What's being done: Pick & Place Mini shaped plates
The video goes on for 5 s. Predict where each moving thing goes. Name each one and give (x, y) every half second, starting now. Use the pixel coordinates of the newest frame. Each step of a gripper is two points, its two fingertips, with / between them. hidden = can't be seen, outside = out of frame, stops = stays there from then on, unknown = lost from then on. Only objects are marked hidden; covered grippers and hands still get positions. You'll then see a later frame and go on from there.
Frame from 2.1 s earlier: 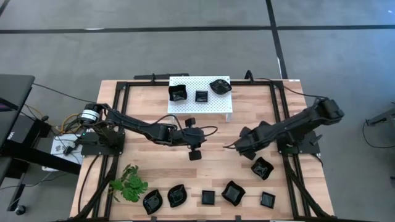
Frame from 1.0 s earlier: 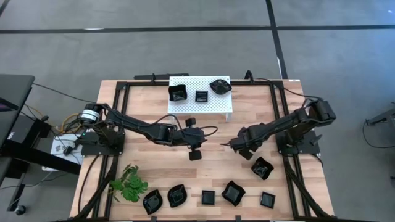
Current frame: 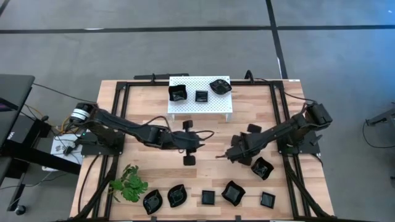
robot's left gripper: (205, 141)/(205, 144) (192, 136)/(192, 139) (189, 135)/(189, 139) (189, 135)/(189, 139) (189, 135)/(189, 139) (189, 136)/(189, 139) (189, 135)/(190, 139) (189, 138)/(190, 141) (192, 143)/(193, 147) (197, 152)/(197, 155) (197, 152)/(197, 155)
robot's right gripper: (248, 143)/(248, 143) (219, 121)/(219, 121) (207, 100)/(207, 100) (209, 94)/(209, 94) (208, 97)/(208, 97) (207, 98)/(207, 98) (205, 104)/(206, 101) (216, 117)/(217, 113) (235, 158)/(236, 154) (253, 168)/(254, 165) (257, 176)/(258, 173)

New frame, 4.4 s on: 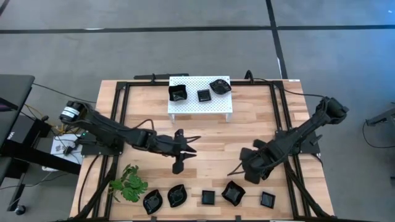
black wavy square bowl: (262, 168) (262, 168) (262, 168) (256, 168) (241, 166) (222, 155) (211, 147) (209, 147) (209, 147) stops
robot's left gripper: (196, 152)/(196, 156) (197, 152)/(197, 155) (198, 152)/(198, 155) (198, 152)/(198, 155) (199, 153)/(199, 157) (201, 158)/(200, 161) (206, 152)/(205, 159) (206, 152)/(205, 158) (205, 155)/(205, 155) stops
robot's right gripper: (247, 166)/(248, 163) (257, 177)/(258, 174) (257, 175)/(258, 172) (256, 170)/(256, 168) (249, 175)/(249, 175) (223, 167)/(223, 167) (216, 157)/(216, 157) (214, 155)/(214, 155) (212, 155)/(212, 155) (210, 154)/(210, 154) (211, 158)/(211, 158)

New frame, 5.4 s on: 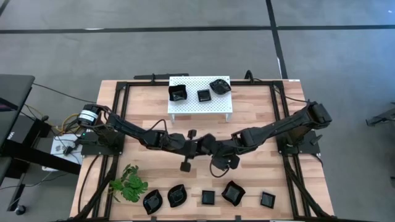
black wavy square bowl: (207, 144) (194, 121) (182, 99) (177, 91) stops
robot's left gripper: (205, 154)/(205, 155) (206, 150)/(206, 151) (188, 115)/(188, 115) (179, 97)/(179, 97) (179, 96)/(179, 97) (179, 95)/(180, 99) (178, 92)/(180, 97) (184, 112)/(185, 117) (188, 152)/(187, 156) stops
robot's right gripper: (212, 158)/(209, 156) (228, 149)/(226, 145) (228, 150)/(226, 146) (227, 148)/(225, 144) (226, 148)/(225, 144) (226, 145)/(224, 141) (226, 146)/(224, 141) (224, 146)/(223, 141) (214, 159)/(213, 154) (212, 187)/(211, 183) (209, 195)/(208, 191)

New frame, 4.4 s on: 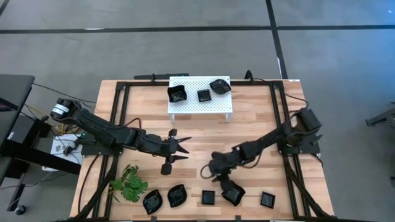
small black square plate: (208, 197) (209, 198) (210, 199) (210, 199) (209, 192) (208, 151) (207, 120) (206, 91) (204, 95) stops
robot's right gripper: (213, 182)/(212, 178) (208, 194)/(207, 190) (209, 195)/(208, 192) (208, 193)/(208, 192) (206, 187)/(206, 187) (209, 155)/(209, 155) (214, 86)/(214, 86) (208, 86)/(208, 86) (208, 88)/(209, 86) (206, 93)/(206, 91) (220, 112)/(219, 110)

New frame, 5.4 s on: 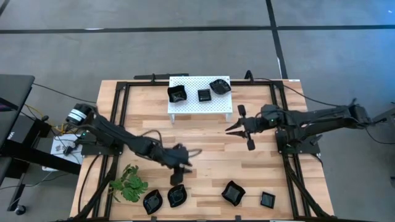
black leaf-shaped plate: (177, 195) (177, 195) (177, 195) (177, 195) (178, 194) (184, 182) (191, 168) (192, 164) (192, 162) (193, 157) (196, 154)
robot's left gripper: (192, 165)/(192, 171) (178, 183)/(180, 188) (172, 185)/(174, 190) (172, 186)/(174, 191) (174, 188)/(174, 189) (188, 169)/(188, 169) (190, 160)/(190, 160) (190, 157)/(190, 157) (190, 156)/(190, 156) (191, 151)/(192, 152) (191, 148)/(193, 150)
robot's right gripper: (226, 134)/(226, 131) (225, 132)/(224, 130) (225, 132)/(224, 129) (225, 132)/(224, 130) (217, 145)/(215, 138) (211, 171)/(207, 165) (200, 169)/(197, 165) (200, 169)/(197, 166) (199, 167)/(197, 165) (199, 166)/(199, 166) (200, 159)/(200, 159)

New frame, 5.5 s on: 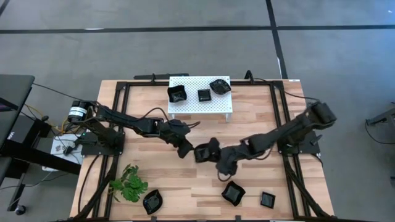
black leaf-shaped plate: (203, 152) (223, 114) (219, 87) stops
robot's left gripper: (192, 147)/(193, 150) (194, 151)/(194, 154) (195, 149)/(195, 152) (195, 149)/(195, 152) (195, 149)/(195, 152) (194, 152)/(195, 155) (194, 154)/(195, 157) (196, 152)/(196, 155) (196, 152)/(197, 155) (198, 151)/(198, 154) (201, 167)/(199, 171)
robot's right gripper: (207, 162)/(207, 162) (225, 126)/(225, 126) (220, 93)/(220, 93) (218, 89)/(218, 89) (215, 91)/(216, 89) (214, 93)/(216, 89) (227, 142)/(227, 138) (238, 179)/(239, 176) (236, 187)/(237, 183) (236, 186)/(237, 184) (228, 168)/(228, 168)

